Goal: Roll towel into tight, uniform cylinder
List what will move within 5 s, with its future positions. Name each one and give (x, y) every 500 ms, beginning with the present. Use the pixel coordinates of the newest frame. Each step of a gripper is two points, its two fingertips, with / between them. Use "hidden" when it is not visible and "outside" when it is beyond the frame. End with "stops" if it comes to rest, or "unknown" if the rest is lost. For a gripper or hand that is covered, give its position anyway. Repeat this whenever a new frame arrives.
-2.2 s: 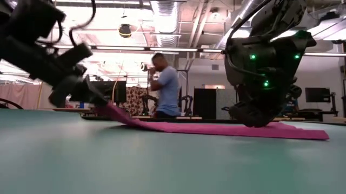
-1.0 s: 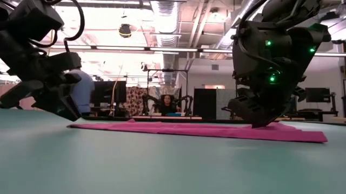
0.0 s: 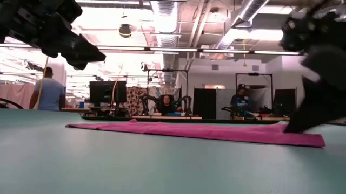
pink towel: (203, 131) (203, 135) (203, 135) (214, 139) (199, 140) (191, 140) (153, 140) (129, 140) (130, 139) (136, 139) (145, 141)
left gripper: (103, 60)/(105, 56) (93, 58)/(96, 54) (83, 67)/(85, 63) (93, 111)/(96, 107) (107, 125)/(112, 123) (109, 99)/(113, 95) (79, 81)/(82, 77) (33, 97)/(37, 93) (11, 126)/(16, 121) (8, 142)/(13, 136) outside
right gripper: (287, 133)/(283, 131) (223, 121)/(218, 118) (190, 109)/(185, 106) (211, 130)/(207, 128) (187, 109)/(183, 106) (217, 128)/(212, 123) (186, 143)/(179, 137) (169, 117)/(163, 112) (204, 120)/(195, 115) (233, 133)/(222, 128) (244, 113)/(238, 106)

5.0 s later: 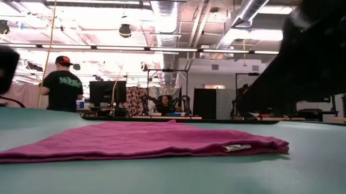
pink towel: (145, 141) (145, 141) (145, 141) (147, 141) (154, 140) (151, 140) (156, 135) (147, 120) (144, 111) (142, 103) (141, 95)
left gripper: outside (0, 128)/(14, 107) (0, 147)/(29, 127) (0, 154)/(32, 134) (31, 157)/(51, 144) (35, 151)/(47, 141) (51, 111)/(61, 100) (74, 65)/(79, 51) (78, 45)/(81, 31) (77, 31)/(80, 18) (76, 18)/(79, 5)
right gripper: (244, 113)/(238, 106) (246, 113)/(241, 107) (247, 116)/(241, 108) (239, 114)/(233, 107) (241, 116)/(236, 106) (254, 129)/(241, 105) (242, 130)/(230, 102) (229, 143)/(220, 112) (225, 143)/(222, 113) (223, 139)/(226, 112) (220, 134)/(230, 110)

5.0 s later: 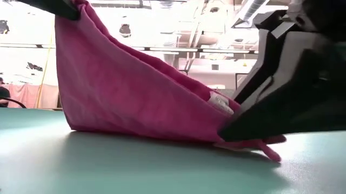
pink towel: (141, 95) (132, 84) (117, 77) (115, 90) (118, 92) (120, 94) (122, 96) (124, 101) (126, 102) (128, 103) (129, 103)
left gripper: (76, 18)/(79, 5) (57, 21)/(61, 8) (36, 20)/(42, 10) (68, 44)/(71, 36) (76, 46)/(80, 40) (84, 49)/(88, 43) (93, 51)/(96, 46) (94, 63)/(98, 59) (98, 65)/(102, 62) (101, 67)/(105, 62) (104, 68)/(107, 63)
right gripper: (220, 134)/(230, 110) (214, 93)/(223, 77) (188, 23)/(192, 13) (163, 43)/(164, 36) (164, 50)/(165, 43) (164, 57)/(166, 51) (164, 65)/(165, 60) (164, 69)/(166, 64) (165, 72)/(167, 67) (167, 73)/(169, 68) (169, 74)/(172, 69)

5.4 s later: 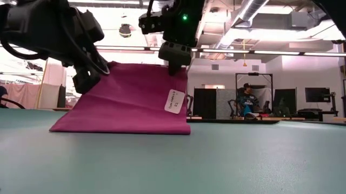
pink towel: (131, 103) (132, 105) (134, 108) (133, 111) (132, 116) (126, 121) (120, 126) stops
left gripper: (105, 70)/(109, 64) (105, 76)/(109, 71) (105, 83)/(109, 79) (108, 88)/(112, 83) (112, 100)/(115, 96) (111, 108)/(114, 105) (109, 116)/(114, 113) (112, 107)/(116, 105) (90, 90)/(95, 86) (52, 67)/(59, 60) (15, 44)/(23, 35)
right gripper: (171, 75)/(174, 70) (172, 78)/(174, 73) (172, 82)/(175, 77) (172, 92)/(174, 86) (171, 95)/(173, 91) (167, 105)/(171, 102) (163, 115)/(170, 113) (159, 102)/(159, 100) (166, 87)/(163, 84) (178, 71)/(175, 67) (191, 54)/(188, 50)

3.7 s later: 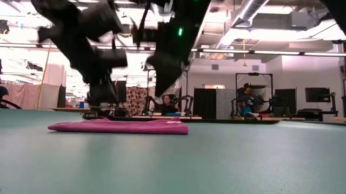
pink towel: (119, 127) (119, 127) (119, 127) (119, 127) (119, 127) (119, 127) (119, 127) (119, 127) (119, 127) (125, 126) (133, 123)
left gripper: (112, 104)/(117, 101) (75, 81)/(81, 76) (37, 58)/(45, 50) (0, 35)/(8, 24) (32, 48)/(61, 51) (38, 106)/(63, 96) (48, 127)/(69, 113) (53, 128)/(69, 117) (58, 130)/(70, 122) (62, 129)/(69, 123) (68, 124)/(72, 117)
right gripper: (158, 97)/(155, 94) (171, 80)/(168, 77) (183, 64)/(180, 61) (196, 47)/(192, 44) (180, 99)/(177, 95) (164, 111)/(159, 105) (166, 119)/(161, 115) (164, 126)/(159, 123) (162, 134)/(158, 131) (171, 129)/(167, 125) (182, 120)/(179, 114)

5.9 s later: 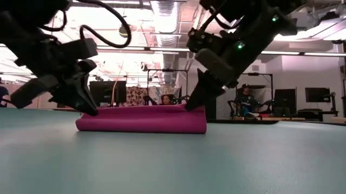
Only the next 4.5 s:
left gripper: (95, 115)/(98, 112) (95, 122)/(100, 119) (94, 124)/(100, 120) (93, 123)/(100, 119) (93, 123)/(100, 119) (93, 123)/(100, 119) (94, 123)/(101, 119) (98, 116)/(103, 111) (97, 107)/(102, 103) (93, 114)/(97, 110)
right gripper: (188, 110)/(185, 106) (191, 114)/(187, 111) (189, 114)/(186, 111) (187, 112)/(184, 108) (185, 106)/(182, 103) (185, 109)/(181, 106) (185, 118)/(182, 115) (188, 124)/(184, 122) stops

